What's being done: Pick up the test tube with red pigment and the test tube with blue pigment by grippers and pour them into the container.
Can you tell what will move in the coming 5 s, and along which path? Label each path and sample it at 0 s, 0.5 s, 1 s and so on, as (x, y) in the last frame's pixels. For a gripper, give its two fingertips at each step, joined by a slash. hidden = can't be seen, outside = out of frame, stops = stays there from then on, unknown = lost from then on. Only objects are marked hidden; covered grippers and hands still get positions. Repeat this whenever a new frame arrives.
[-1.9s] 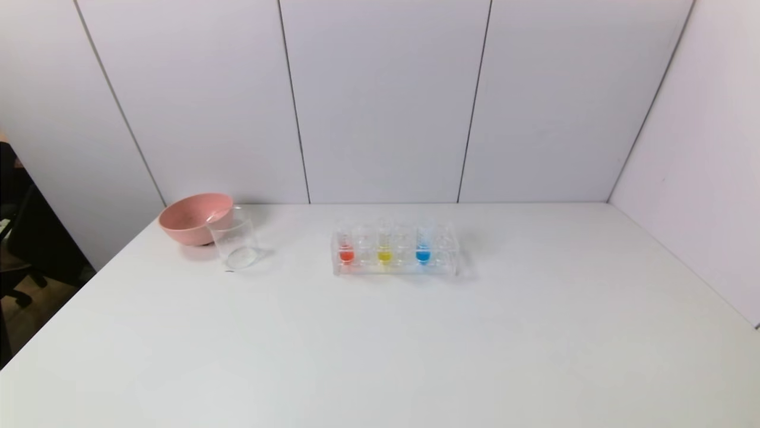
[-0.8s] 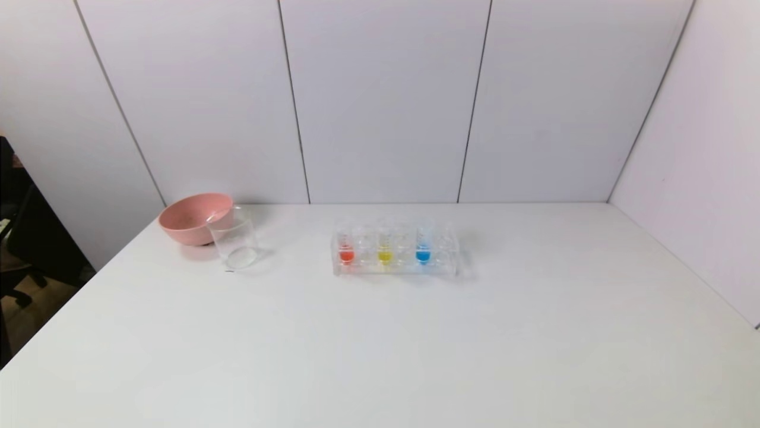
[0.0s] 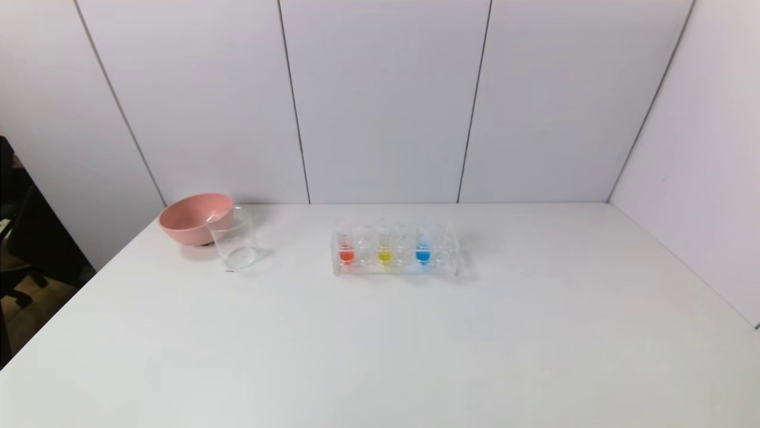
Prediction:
robot's left gripper: outside outside (26, 187)/(93, 211) (155, 160)/(207, 177) (235, 166)/(268, 189) (267, 181)/(287, 211) (292, 190)/(298, 227) (316, 199)/(323, 233) (327, 206)/(335, 238) (336, 213)/(344, 244) (341, 218)/(349, 247)

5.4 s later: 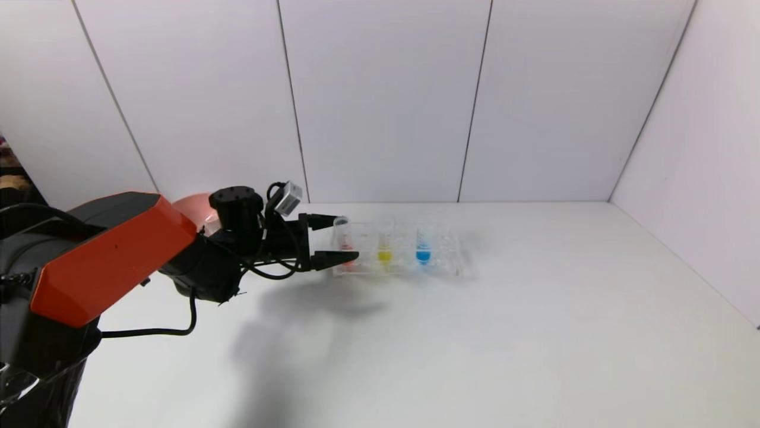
test tube with red pigment: (344, 243) (344, 243) (344, 243) (344, 243) (344, 243) (344, 237) (342, 223) (331, 197) (303, 172) (270, 158) (234, 158)
robot's left gripper: (346, 222)/(354, 251) (349, 226)/(357, 254) (350, 224)/(358, 252) (352, 226)/(358, 248) (354, 232)/(356, 239) (354, 230)/(357, 237) (352, 212)/(355, 219) (343, 182)/(345, 188) (313, 156)/(318, 161) (277, 142)/(285, 145) (235, 139)/(246, 142)

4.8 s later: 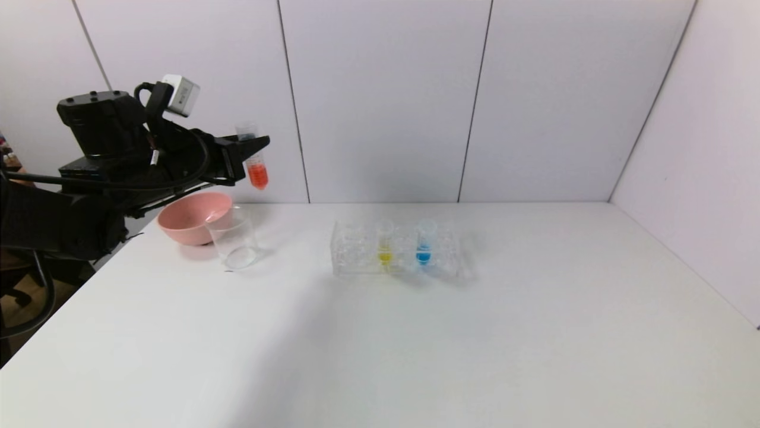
test tube with red pigment: (252, 156) (208, 160) (164, 164) (144, 164) (139, 163) (134, 163) (135, 168) (131, 162) (132, 162) (137, 162) (148, 173)
robot's left gripper: (252, 138)/(262, 141) (207, 142)/(218, 144) (160, 146)/(172, 147) (141, 148)/(153, 148) (137, 146)/(149, 147) (132, 147)/(145, 147) (131, 153)/(144, 153) (127, 145)/(140, 145) (130, 144)/(142, 144) (136, 146)/(149, 147) (154, 154)/(164, 156)

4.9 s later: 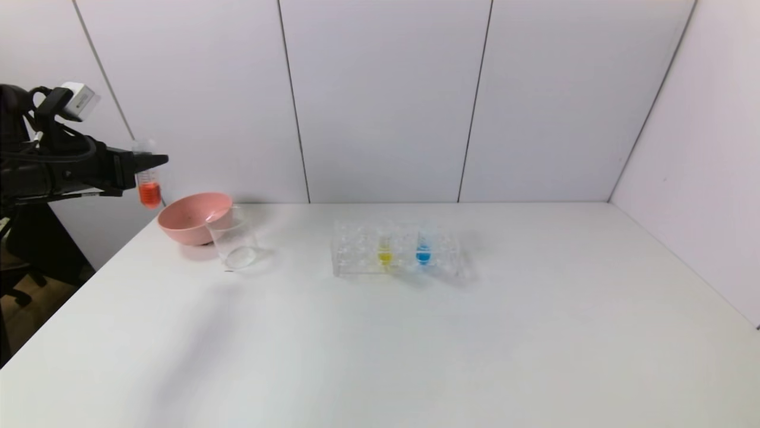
test tube with red pigment: (146, 172) (159, 175) (163, 186) (163, 192) (163, 197) (159, 200) (160, 201) (162, 203) (165, 203) (171, 205) (176, 207)
robot's left gripper: (151, 156)/(162, 158) (166, 156)/(175, 159) (173, 172)/(181, 178) (176, 178)/(182, 187) (178, 186)/(181, 197) (175, 190)/(177, 201) (176, 192)/(177, 204) (179, 197)/(178, 210) (183, 199)/(182, 211) (190, 201)/(188, 213) (194, 204)/(192, 216)

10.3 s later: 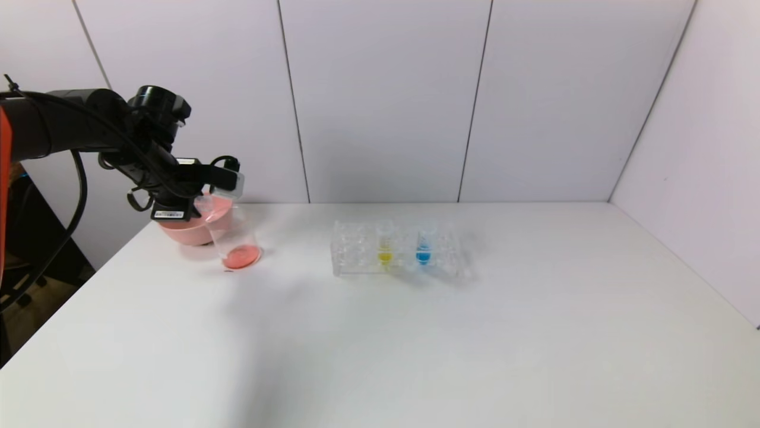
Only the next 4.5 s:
test tube with red pigment: (178, 200) (179, 200) (174, 201) (171, 200) (176, 198) (181, 191) (180, 159) (173, 146) (165, 136) (174, 161)
robot's left gripper: (200, 200)/(198, 213) (200, 200)/(198, 212) (197, 201)/(195, 213) (191, 200)/(188, 212) (196, 198)/(194, 211) (199, 188)/(200, 201) (196, 152)/(205, 161) (154, 107)/(170, 110) (154, 106)/(170, 107) (170, 145)/(184, 145)

